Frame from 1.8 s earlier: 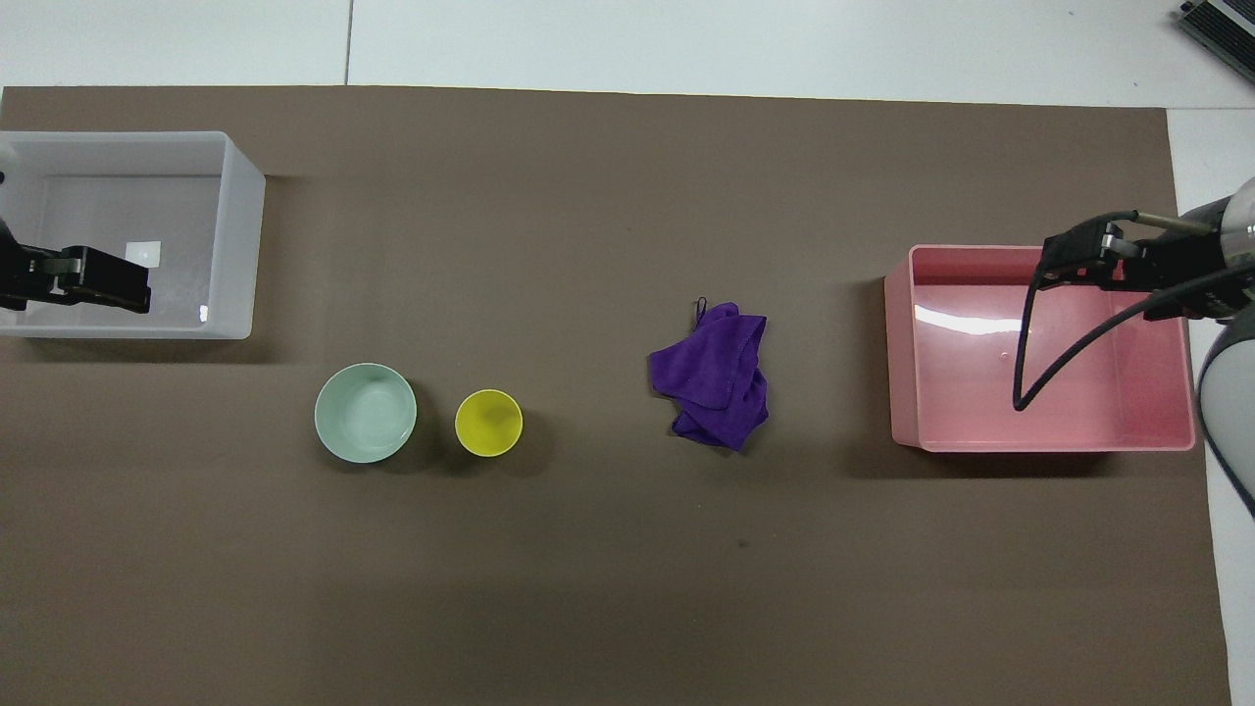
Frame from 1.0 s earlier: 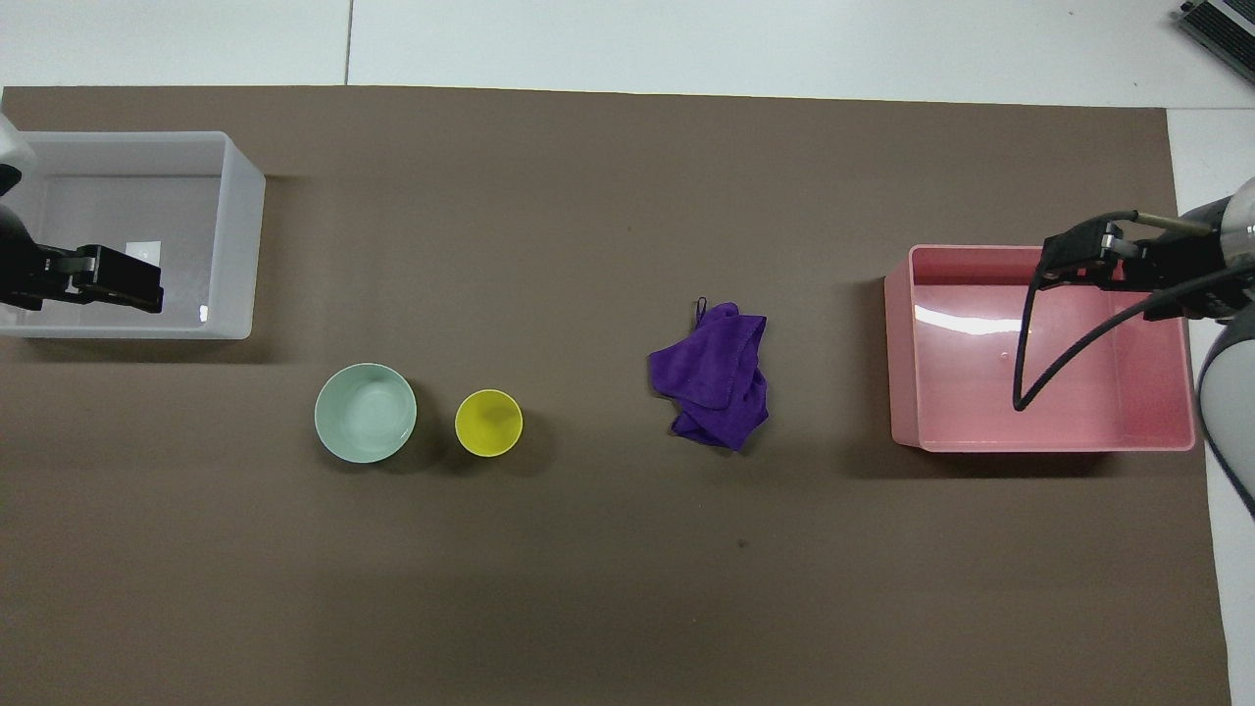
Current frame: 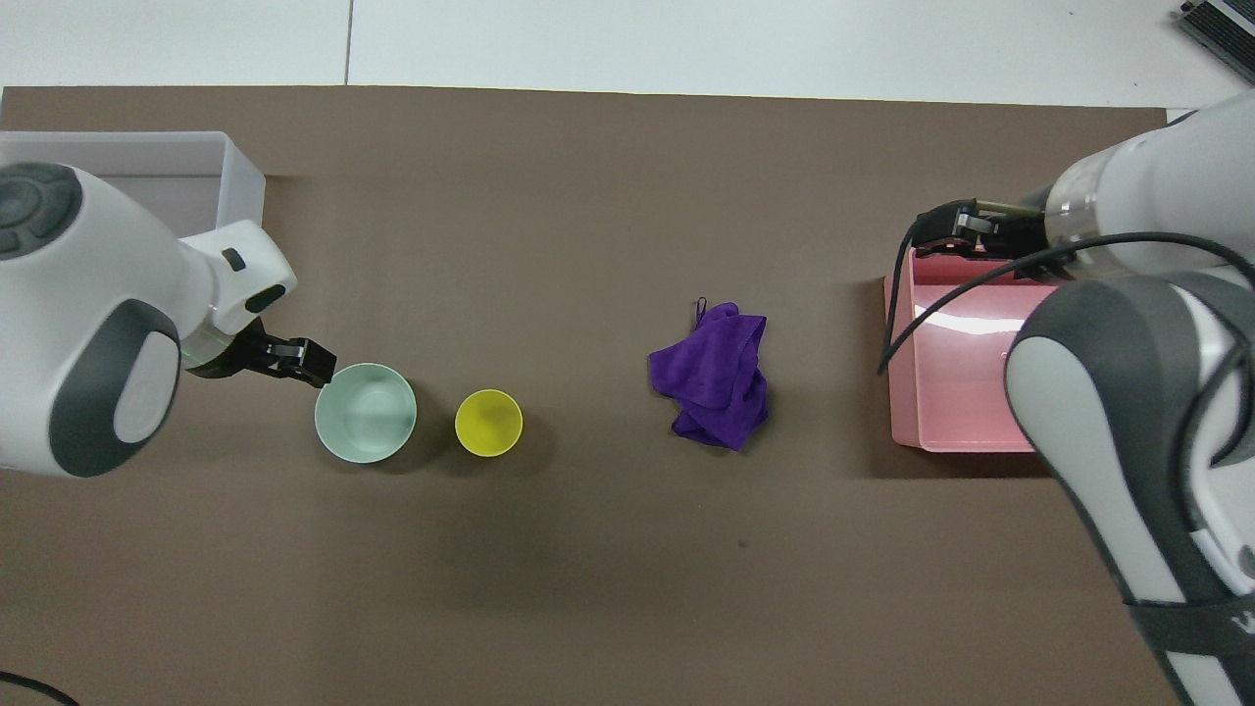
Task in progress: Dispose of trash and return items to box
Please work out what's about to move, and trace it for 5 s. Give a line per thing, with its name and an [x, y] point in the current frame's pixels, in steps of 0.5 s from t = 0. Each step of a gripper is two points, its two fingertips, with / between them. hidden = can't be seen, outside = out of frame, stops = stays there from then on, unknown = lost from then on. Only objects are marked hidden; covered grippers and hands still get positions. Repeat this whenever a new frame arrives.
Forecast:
pale green bowl: [365, 412] [365, 412] [365, 412] [345, 371] [253, 321] [111, 279] [144, 269] [163, 264] hidden hidden hidden
purple cloth: [712, 375] [712, 375] [712, 375] [712, 375] [719, 371] [737, 362] [818, 338] [997, 327] [1013, 341] [980, 357] [980, 357]
robot's left gripper: [319, 377]/[236, 367] [361, 415]/[291, 405] [335, 413]/[326, 412] [315, 372]/[312, 371] [203, 293]/[200, 293] [52, 265]/[49, 264] [124, 265]/[121, 265] [132, 245]/[78, 238] [225, 258]/[146, 247] [403, 342]/[327, 331] [471, 401]/[399, 384]
robot's right gripper: [1019, 270]/[929, 251] [881, 308]/[802, 297] [805, 339]/[734, 335] [771, 352]/[705, 355] [751, 354]/[717, 356] [759, 341]/[754, 341] [884, 318]/[878, 317] [1046, 309]/[1039, 308] [1076, 330]/[1054, 324] [1156, 329]/[1063, 307] [1188, 317]/[1078, 298]

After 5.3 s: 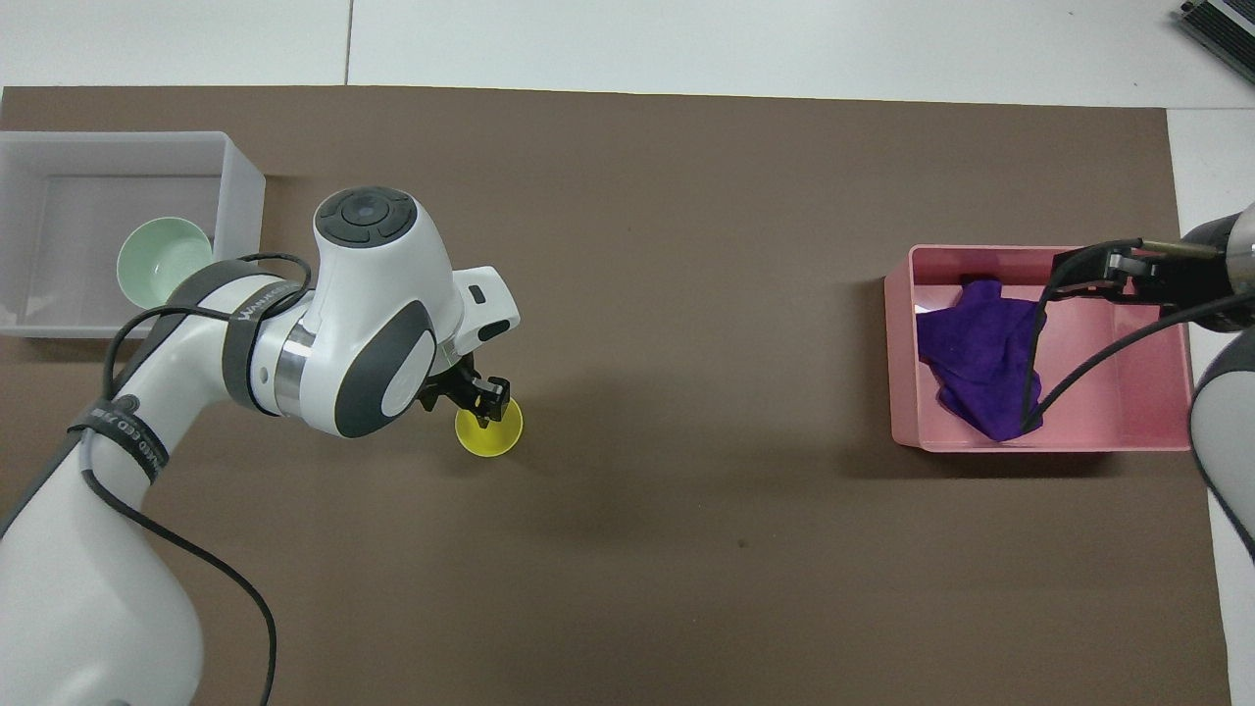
yellow cup: [488, 422] [486, 427] [404, 351] [228, 268] [166, 244] [158, 253] [152, 269] [162, 253] stops
robot's left gripper: [486, 417]/[431, 401] [465, 420]/[463, 420] [380, 347]/[377, 346] [167, 260]/[164, 259] [104, 253]/[101, 252] [111, 270]/[108, 269] [115, 264]/[112, 264] [135, 257]/[86, 251] [142, 251]/[59, 237] [124, 275]/[19, 253] [142, 330]/[35, 318]
robot's right gripper: [1167, 311]/[1061, 291] [1154, 322]/[1049, 303] [1151, 337]/[1045, 319] stops

